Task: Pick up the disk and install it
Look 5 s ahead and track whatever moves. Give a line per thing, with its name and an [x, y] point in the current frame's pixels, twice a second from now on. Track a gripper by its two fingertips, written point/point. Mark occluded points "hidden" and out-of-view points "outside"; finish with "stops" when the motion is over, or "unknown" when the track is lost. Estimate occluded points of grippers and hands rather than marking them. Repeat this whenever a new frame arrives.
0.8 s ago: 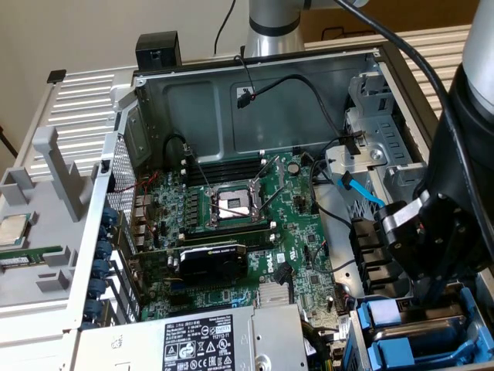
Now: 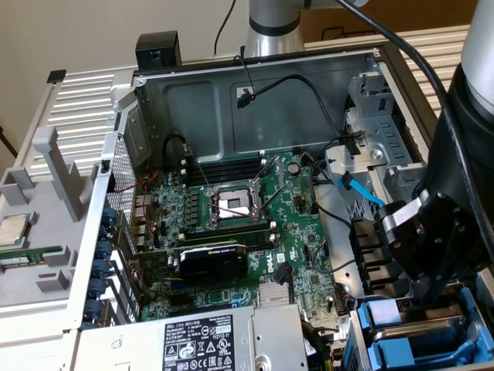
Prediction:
black robot gripper: [419, 302]/[428, 305] [419, 303]/[428, 305] [419, 303]/[428, 306] [419, 304]/[428, 306] [422, 301]/[431, 304] [425, 299]/[434, 301] [428, 297]/[437, 299] [431, 294]/[440, 296] [436, 294]/[445, 296] [441, 294]/[450, 296] [446, 283]/[455, 285]

